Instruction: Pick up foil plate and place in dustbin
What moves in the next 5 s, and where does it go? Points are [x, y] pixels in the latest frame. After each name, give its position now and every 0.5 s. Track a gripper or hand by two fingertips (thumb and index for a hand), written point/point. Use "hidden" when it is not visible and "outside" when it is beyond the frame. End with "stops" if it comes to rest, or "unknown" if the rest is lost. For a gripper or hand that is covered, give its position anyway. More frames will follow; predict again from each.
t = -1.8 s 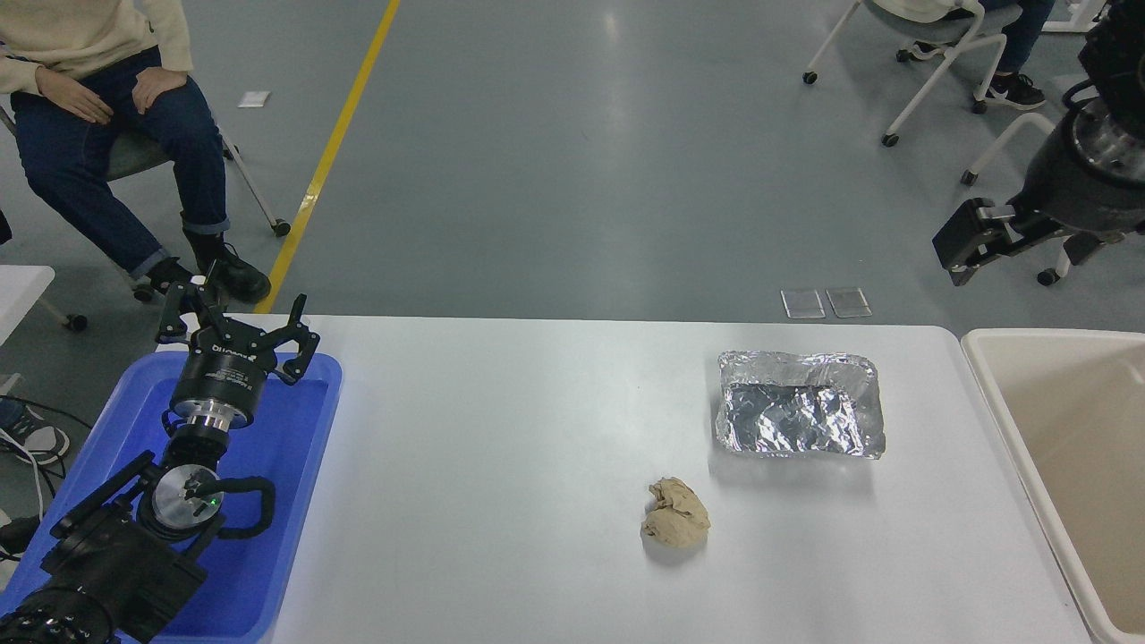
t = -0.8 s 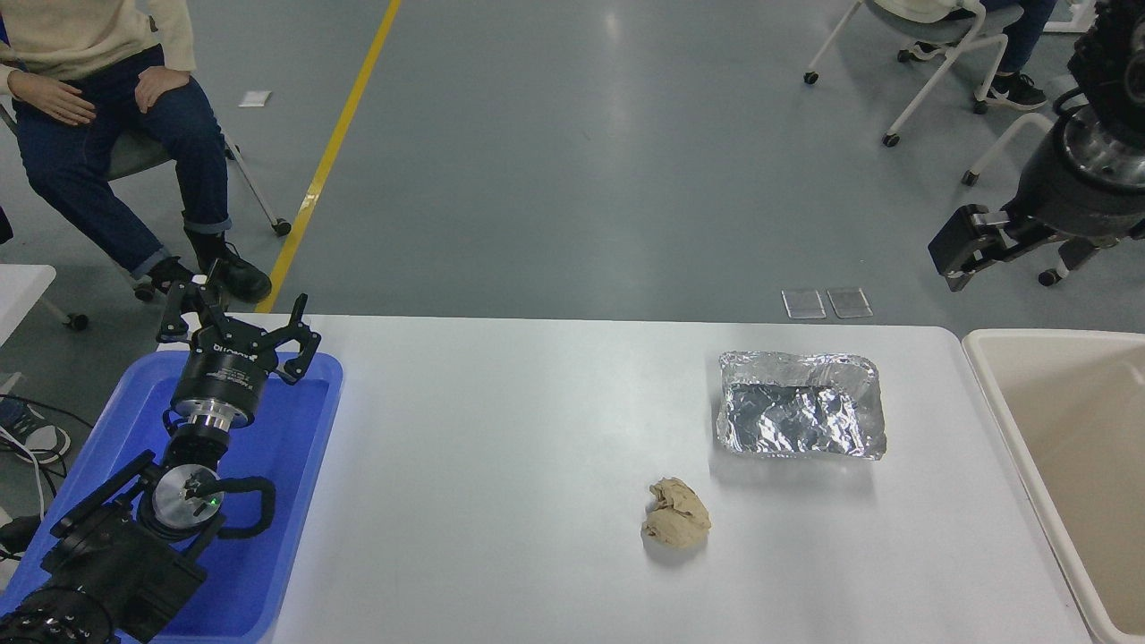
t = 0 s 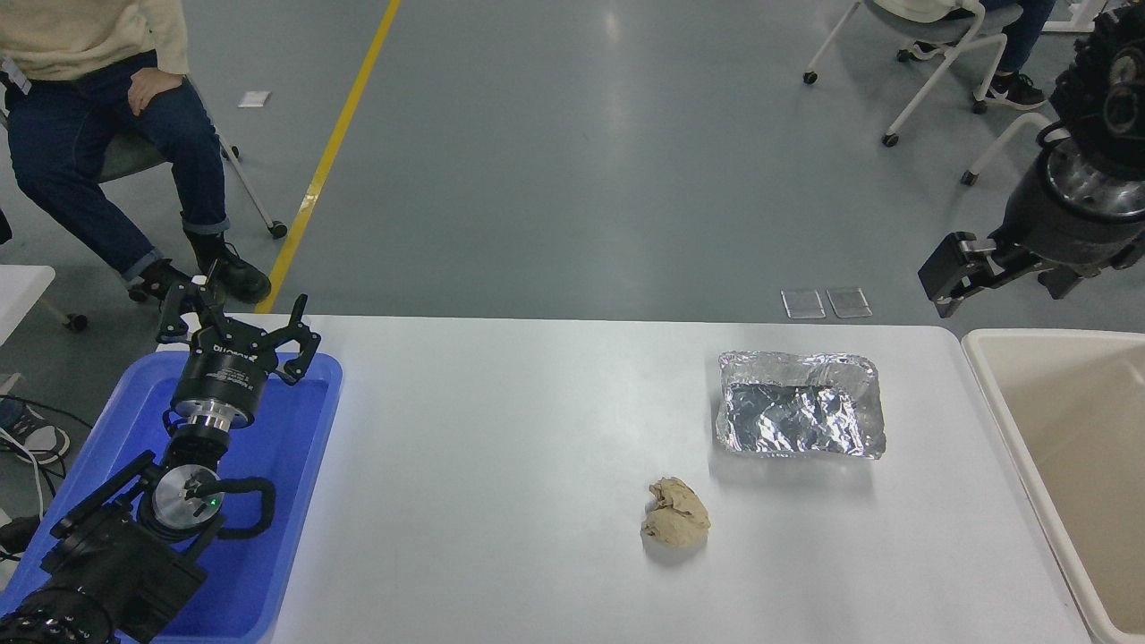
aluminium foil tray: [800, 404] [800, 404] [800, 404] [800, 404] [800, 404] [800, 404] [799, 404] [791, 406] [793, 417] [814, 423] [855, 370]
human hand on the left: outside outside outside outside outside [29, 127]/[25, 152] [77, 131]/[82, 149] stops
robot's right gripper: [949, 303]/[1055, 286] [932, 313]/[1035, 300] [914, 382]/[1007, 380] [887, 406]/[967, 411] [847, 400]/[918, 405] [848, 409]/[916, 412] [868, 413]/[868, 413] [863, 425]/[863, 425] [863, 435]/[863, 435] [894, 435]/[894, 435] [946, 393]/[946, 393]

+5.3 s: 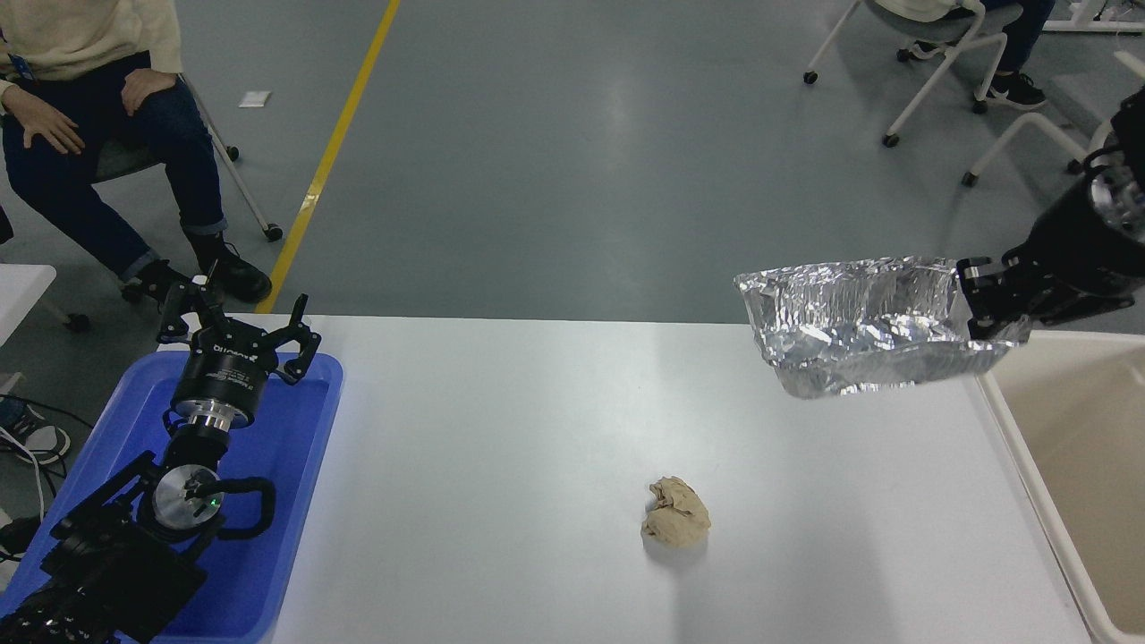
aluminium foil tray: [878, 326] [930, 261] [1045, 277] [1126, 349] [1135, 398] [1129, 419] [1119, 424] [1125, 426] hidden hidden hidden
human hand on the left: [77, 125]/[84, 145] [77, 127]/[84, 145] [76, 127]/[83, 145] [75, 127]/[82, 147] outside outside outside outside [68, 87]/[82, 103] [78, 94]/[93, 110] [82, 95]/[96, 113]
human hand on the right: [125, 80]/[127, 111] [127, 80]/[127, 111] [91, 64]/[86, 91] [18, 29]/[2, 50] outside outside outside outside [140, 91]/[158, 105] stops
robot's right gripper: [978, 331]/[978, 331] [1035, 254]/[1035, 254] outside outside outside outside outside outside outside outside [1090, 435]/outside

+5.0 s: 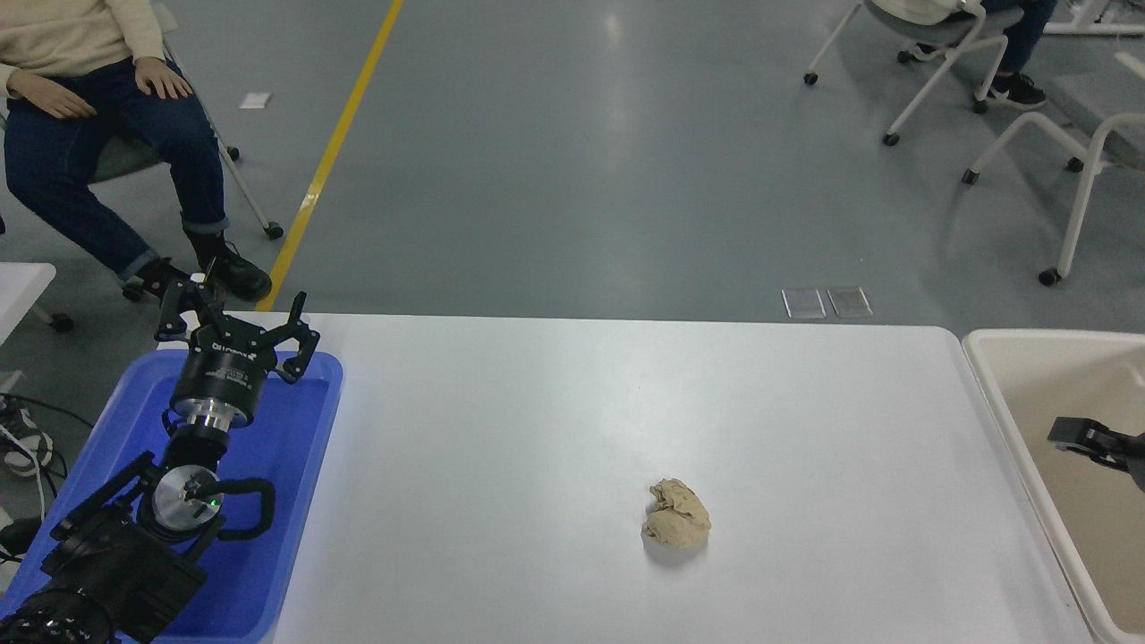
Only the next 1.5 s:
robot's right gripper: [1079, 438]/outside [982, 419]/[1074, 444] [919, 380]/[1017, 376] [899, 338]/[1001, 323]

